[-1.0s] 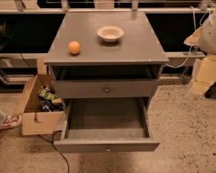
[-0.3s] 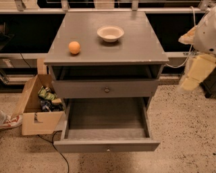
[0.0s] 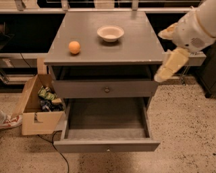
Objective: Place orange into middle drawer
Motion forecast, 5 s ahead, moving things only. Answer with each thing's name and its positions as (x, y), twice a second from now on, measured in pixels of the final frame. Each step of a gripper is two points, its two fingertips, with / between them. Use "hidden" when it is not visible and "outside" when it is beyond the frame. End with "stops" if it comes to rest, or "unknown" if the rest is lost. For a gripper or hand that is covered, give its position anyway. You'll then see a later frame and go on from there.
orange: (74, 48) (74, 48) (74, 48) (74, 48) (74, 48) (74, 48) (74, 48) (75, 47) (75, 44) (83, 45) (90, 51)
robot gripper: (157, 79)/(159, 34) (136, 68)/(140, 29) (125, 64)/(131, 29) (106, 59)/(114, 31) (87, 55)/(98, 32) (78, 56)/(89, 34) (73, 57)/(84, 37) (71, 53)/(78, 41) (72, 50)/(77, 40) (79, 51)/(84, 40) (87, 58)/(92, 46)

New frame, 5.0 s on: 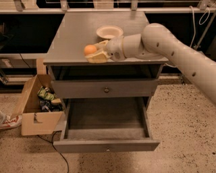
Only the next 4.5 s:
orange: (90, 51) (97, 65) (103, 79) (107, 91) (109, 100) (111, 109) (111, 113) (109, 113) (109, 114) (111, 115)
robot gripper: (87, 58)/(92, 46) (93, 72)/(98, 60) (99, 86)/(105, 74) (104, 98)/(109, 86) (106, 107)/(111, 96) (107, 115)/(112, 105) (107, 118)/(112, 109) (106, 118)/(111, 110) (106, 119)/(111, 111) (108, 120)/(113, 112)

